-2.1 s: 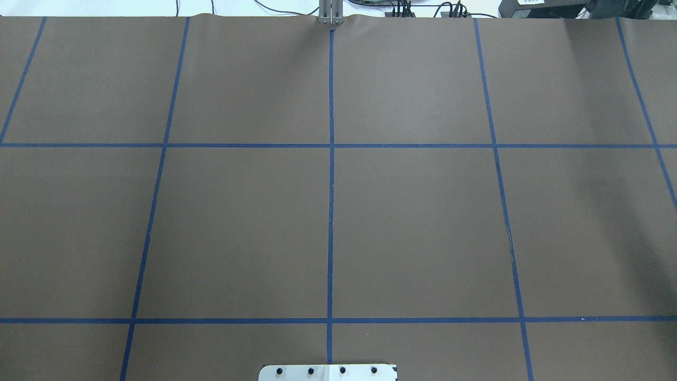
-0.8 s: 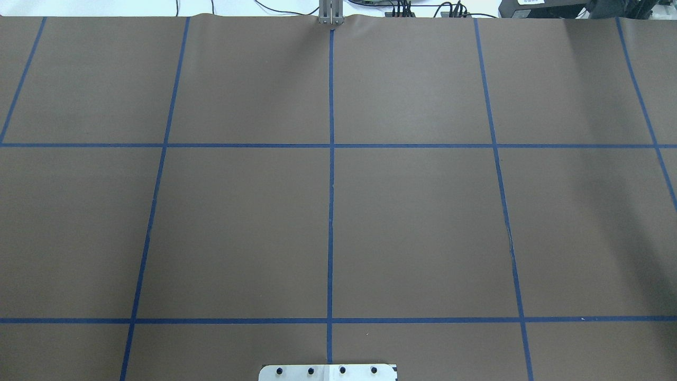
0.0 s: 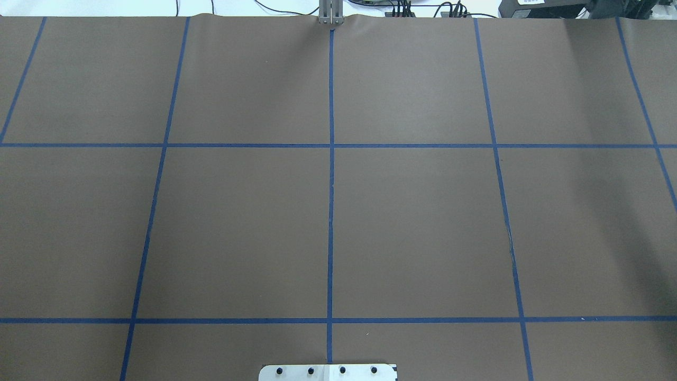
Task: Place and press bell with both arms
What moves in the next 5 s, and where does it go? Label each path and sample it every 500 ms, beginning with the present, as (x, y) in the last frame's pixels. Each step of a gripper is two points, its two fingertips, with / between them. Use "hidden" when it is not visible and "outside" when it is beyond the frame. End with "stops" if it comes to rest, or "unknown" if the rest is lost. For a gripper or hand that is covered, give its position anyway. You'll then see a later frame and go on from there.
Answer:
light blue bell: hidden hidden hidden (106, 190) (173, 192) (247, 193) (320, 195) (331, 196) stops
robot's left gripper: outside outside outside (77, 193)/(107, 186) (225, 174)/(254, 168) (295, 186)/(323, 182) (315, 192)/(341, 188) (315, 194)/(343, 190) (308, 180)/(345, 172) (244, 163)/(283, 151) (159, 163)/(198, 151)
robot's right gripper: outside outside outside outside outside outside (671, 174)/outside (647, 169)/outside (552, 144)/(590, 137) (416, 162)/(456, 164) (343, 177)/(361, 180)

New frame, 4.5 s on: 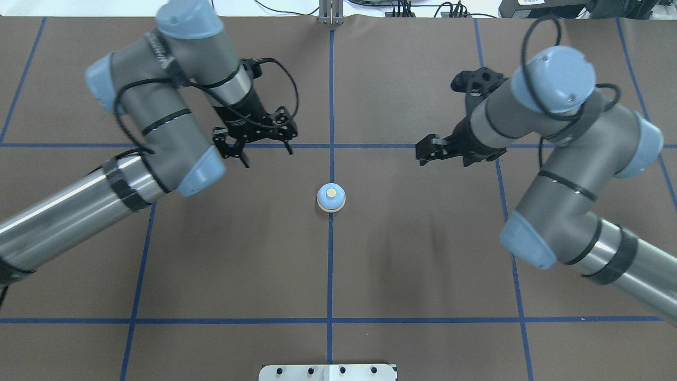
robot's left gripper: (249, 162)/(288, 151) (161, 163)/(200, 151) (148, 165)/(187, 153) (146, 167)/(185, 155) (146, 168)/(185, 155) (146, 168)/(186, 155) (147, 168)/(186, 156) (147, 169)/(187, 156) (148, 169)/(187, 156) (148, 169)/(188, 156) (118, 170)/(157, 161)
robot's right gripper: (422, 161)/(462, 162) (344, 177)/(363, 180) (341, 188)/(341, 188) (337, 200)/(337, 200) (336, 201)/(336, 201) (337, 201)/(337, 201) (337, 198)/(337, 198) (334, 194)/(334, 194) (335, 194)/(335, 194) (347, 177)/(347, 177) (454, 155)/(454, 155)

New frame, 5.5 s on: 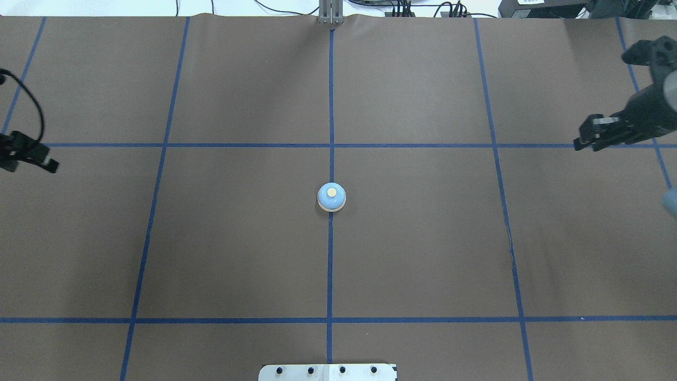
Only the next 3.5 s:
robot's left gripper: (18, 169)/(56, 169) outside outside outside outside outside stops
robot's right gripper: (575, 146)/(590, 147) outside outside outside outside outside outside outside

